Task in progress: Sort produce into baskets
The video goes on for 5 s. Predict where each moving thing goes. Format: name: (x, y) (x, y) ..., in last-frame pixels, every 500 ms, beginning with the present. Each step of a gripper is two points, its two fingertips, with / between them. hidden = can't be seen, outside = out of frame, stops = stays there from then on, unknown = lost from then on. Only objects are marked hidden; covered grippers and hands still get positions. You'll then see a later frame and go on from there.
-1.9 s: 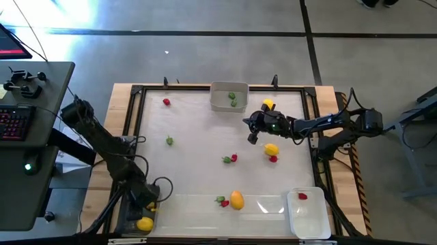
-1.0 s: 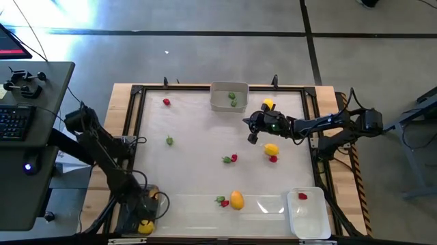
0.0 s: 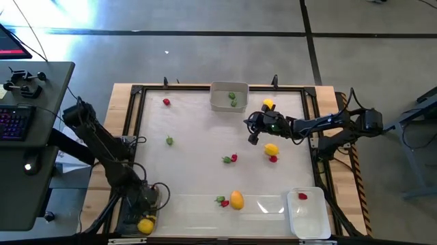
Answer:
robot's left gripper: (140, 212)/(140, 212) (157, 185)/(157, 185) (180, 172)/(180, 172) (193, 149)/(193, 149) (193, 137)/(193, 137) stops
robot's right gripper: (244, 121)/(244, 121) (243, 122)/(243, 122) (240, 130)/(240, 130) (233, 149)/(234, 143) (225, 163)/(226, 155) (224, 163)/(226, 155) (225, 164)/(228, 156) (225, 160)/(226, 157) (221, 128)/(223, 125) (232, 98)/(234, 96) (234, 99)/(237, 96)

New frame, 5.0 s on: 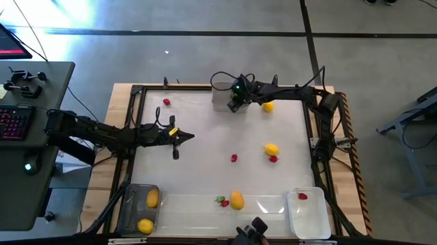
robot's right gripper: (234, 99)/(237, 96) (230, 100)/(234, 95) (223, 142)/(223, 141) (229, 180)/(228, 175) (226, 189)/(226, 183) (226, 197)/(227, 187) (223, 203)/(224, 192) (225, 210)/(225, 200) (226, 210)/(226, 200) (224, 207)/(223, 203) (224, 200)/(224, 196)

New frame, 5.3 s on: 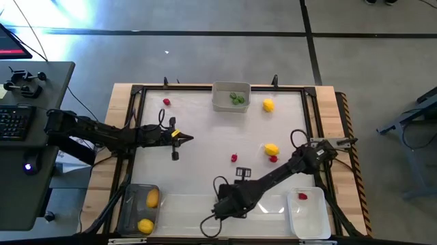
robot's right gripper: (240, 191)/(240, 188) (268, 184)/(268, 183) (287, 189)/(288, 188) (302, 200)/(303, 199) (306, 202)/(308, 201) (303, 202)/(304, 201) (290, 199)/(294, 196) (288, 200)/(294, 196) (280, 190)/(284, 185) (269, 168)/(271, 166) (266, 154)/(271, 145)

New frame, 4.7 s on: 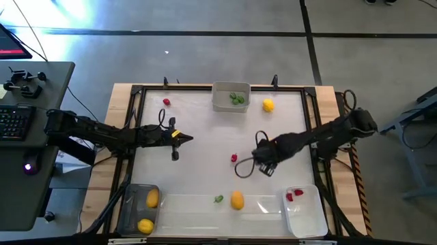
yellow lemon: hidden hidden hidden (251, 143) (223, 136) (221, 139) (219, 139) (218, 140) (218, 141) (218, 141) (214, 148)
robot's left gripper: (193, 138)/(193, 138) (193, 136)/(193, 136) (192, 136)/(192, 136) (194, 137)/(194, 137) (206, 134)/(206, 136) (215, 133)/(215, 144) (216, 135)/(215, 147) (219, 136)/(217, 149) (219, 137)/(217, 149) (220, 139)/(218, 148) (217, 145)/(215, 153)
robot's right gripper: (269, 161)/(272, 155) (265, 151)/(271, 141) (268, 154)/(272, 147) (247, 149)/(249, 142) (222, 141)/(223, 133) (221, 142)/(221, 134) (220, 142)/(220, 134) (219, 144)/(218, 135) (219, 143)/(218, 135) (218, 144)/(218, 134) (224, 140)/(226, 126)

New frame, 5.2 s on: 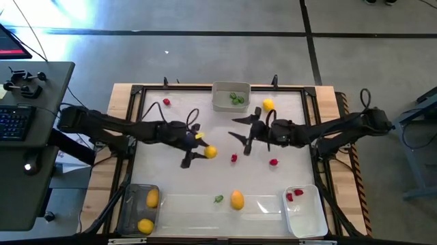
orange mango: (153, 197) (153, 197) (153, 197) (153, 197) (153, 199) (152, 202) stops
yellow lemon: (210, 152) (172, 171) hidden hidden hidden hidden hidden hidden hidden hidden hidden
robot's left gripper: (210, 149)/(208, 157) (167, 165)/(166, 173) (134, 189)/(132, 197) (139, 188)/(137, 197) (140, 191)/(138, 199) (139, 188)/(138, 197) (141, 190)/(140, 201) (140, 186)/(140, 197) (138, 188)/(137, 200) (139, 192)/(138, 197) (154, 193)/(154, 193)

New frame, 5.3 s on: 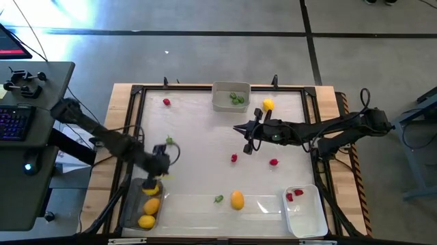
robot's left gripper: (168, 174)/(168, 174) (172, 137)/(173, 139) (167, 134)/(172, 140) (164, 135)/(169, 141) (163, 143)/(165, 149) (164, 140)/(165, 145) (162, 139)/(162, 144) (160, 138)/(160, 142) (164, 137)/(164, 137) (209, 115)/(209, 115) (222, 96)/(222, 96)

